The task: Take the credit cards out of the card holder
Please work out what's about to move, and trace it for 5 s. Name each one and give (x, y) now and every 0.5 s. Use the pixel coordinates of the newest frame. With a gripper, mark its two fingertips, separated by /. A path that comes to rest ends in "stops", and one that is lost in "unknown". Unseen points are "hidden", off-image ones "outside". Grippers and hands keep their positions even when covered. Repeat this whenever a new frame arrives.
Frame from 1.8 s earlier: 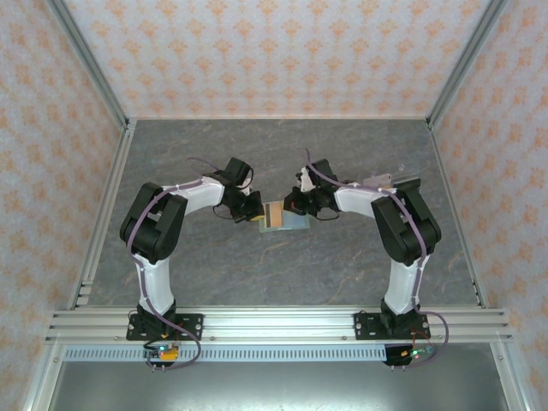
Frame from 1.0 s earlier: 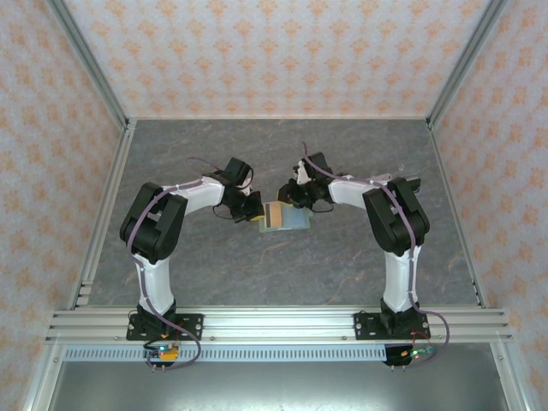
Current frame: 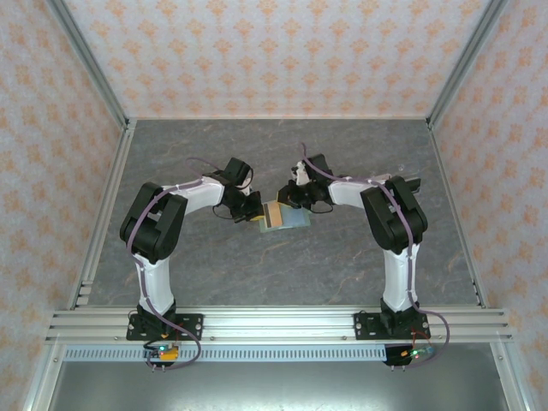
orange card with black stripe: (273, 214) (281, 211) (288, 208) (291, 199) (284, 183) (280, 176) (279, 176) (302, 177) (348, 185) (374, 194) (376, 195)
robot's left gripper: (262, 216)/(262, 216) (262, 217)/(262, 217) (262, 216)/(262, 216) (256, 212)/(267, 206) (262, 188)/(274, 176) (274, 174)/(276, 172) (273, 171)/(273, 171) (264, 182)/(272, 172) (216, 195)/(241, 185) (204, 198)/(233, 191) (207, 193)/(236, 187)
robot's right gripper: (277, 201)/(278, 202) (277, 204)/(278, 204) (289, 201)/(289, 201) (301, 185)/(301, 185) (292, 170)/(292, 170) (289, 163)/(289, 163) (284, 166)/(285, 170) (291, 175)/(291, 175) (362, 184)/(362, 184) (385, 197)/(385, 197) (388, 189)/(388, 189)

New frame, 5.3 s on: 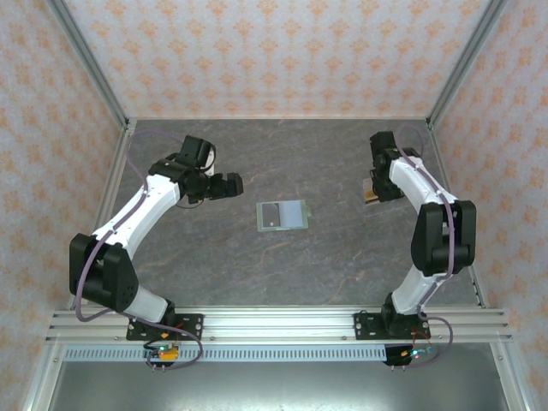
robot's left gripper: (209, 195)/(238, 190) (210, 196)/(239, 191) (211, 201)/(239, 193) (213, 211)/(238, 198) (222, 210)/(240, 199) (246, 218)/(255, 213) (258, 218)/(264, 215) (262, 215)/(266, 213) (264, 216)/(268, 213) (266, 215)/(266, 215) (255, 213)/(258, 213)
robot's right gripper: (386, 191)/(386, 191) (382, 187)/(384, 194) (354, 179)/(365, 191) (277, 206)/(293, 208) (274, 219)/(285, 218) (282, 218)/(286, 218) (283, 218)/(286, 218) (283, 218)/(286, 218) (283, 218)/(286, 218) (282, 217)/(287, 218) (288, 210)/(301, 212)

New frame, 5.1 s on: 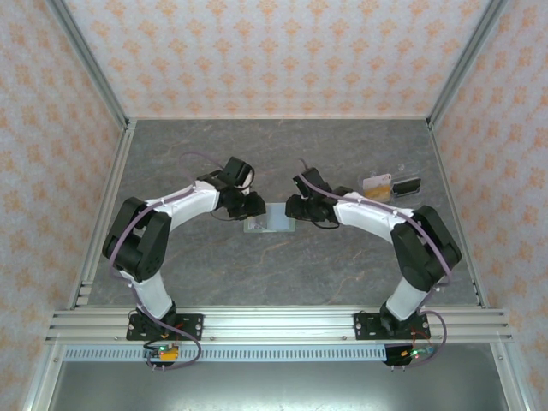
black card: hidden (276, 216) (276, 216) (277, 216) (277, 216) (277, 216) (276, 215) (273, 211) (270, 198) (267, 185) (267, 177)
robot's left gripper: (256, 214)/(263, 213) (274, 212)/(287, 207) (254, 217)/(262, 213) (260, 215)/(267, 211) (263, 218)/(269, 214) (265, 218)/(271, 215) (269, 217)/(271, 216) (265, 212)/(265, 212) (253, 204)/(253, 204) (258, 184)/(258, 184) (262, 176)/(262, 176)
robot's right gripper: (291, 209)/(303, 211) (300, 204)/(310, 207) (287, 215)/(291, 216) (283, 217)/(286, 217) (280, 214)/(285, 215) (282, 217)/(287, 217) (280, 216)/(286, 216) (283, 213)/(289, 214) (282, 209)/(294, 211) (272, 186)/(287, 192) (273, 171)/(280, 178)

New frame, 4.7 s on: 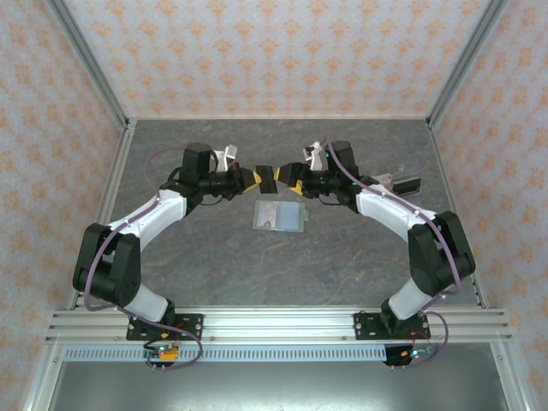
black card: (266, 180) (268, 176) (288, 167) (371, 177) (405, 185) (406, 187) (406, 186) (405, 185) (405, 184) (404, 183) hidden
robot's left gripper: (260, 180)/(260, 180) (262, 176)/(262, 175) (236, 188)/(250, 179) (191, 192)/(221, 184) (184, 192)/(215, 185) (186, 196)/(216, 188) (186, 196)/(217, 189) (186, 196)/(217, 189) (186, 196)/(217, 189) (187, 197)/(217, 189) (195, 198)/(224, 191)
robot's right gripper: (275, 177)/(286, 185) (272, 172)/(276, 176) (293, 167)/(293, 167) (390, 175)/(390, 175) (417, 178)/(417, 178) (414, 181)/(414, 181) (411, 182)/(411, 182) (410, 181)/(411, 182) (408, 184)/(408, 186) (407, 178)/(410, 185) (372, 165)/(384, 176)

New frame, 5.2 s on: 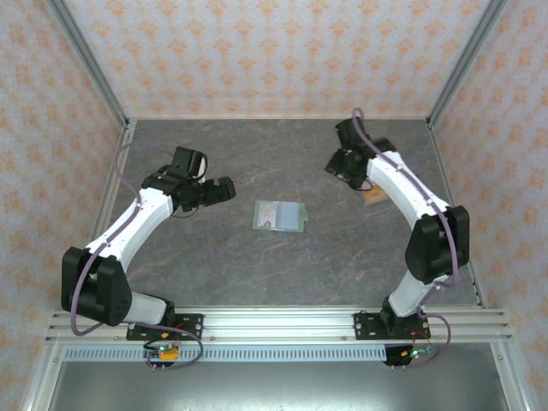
robot's left gripper: (201, 201)/(230, 192) (216, 209)/(242, 200) (234, 216)/(253, 210) (253, 214)/(259, 212) (258, 217)/(259, 217) (257, 218)/(257, 218) (256, 216)/(260, 216) (258, 219)/(262, 218) stops
robot's right gripper: (335, 170)/(349, 178) (270, 204)/(281, 207) (273, 213)/(279, 215) (274, 215)/(278, 217) (277, 216)/(279, 217) (278, 222)/(281, 223) stops

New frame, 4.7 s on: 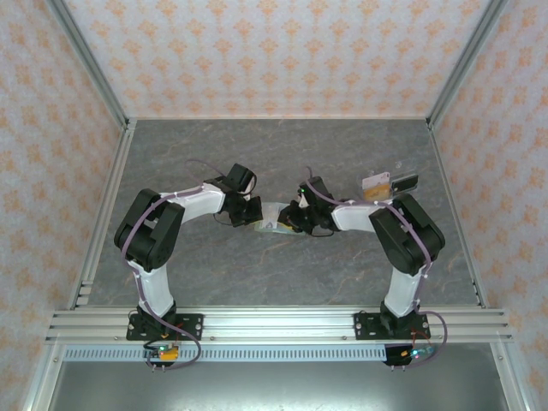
pale pink patterned card: (270, 216) (270, 216) (270, 216) (273, 215) (282, 216) (293, 198) hidden hidden hidden (375, 182) (375, 183)
robot's left gripper: (259, 220)/(259, 220) (259, 220)/(259, 220) (259, 220)/(259, 220) (258, 220)/(259, 220) (255, 222)/(257, 222) (236, 208)/(248, 204) (191, 201)/(216, 192) (182, 205)/(213, 197) stops
robot's right gripper: (279, 221)/(282, 223) (278, 220)/(281, 222) (275, 220)/(277, 221) (278, 219)/(278, 219) (289, 220)/(289, 220) (298, 202)/(298, 202) (340, 176)/(340, 176) (379, 179)/(379, 179) (378, 183)/(378, 183) (376, 181)/(376, 181) (377, 177)/(377, 177)

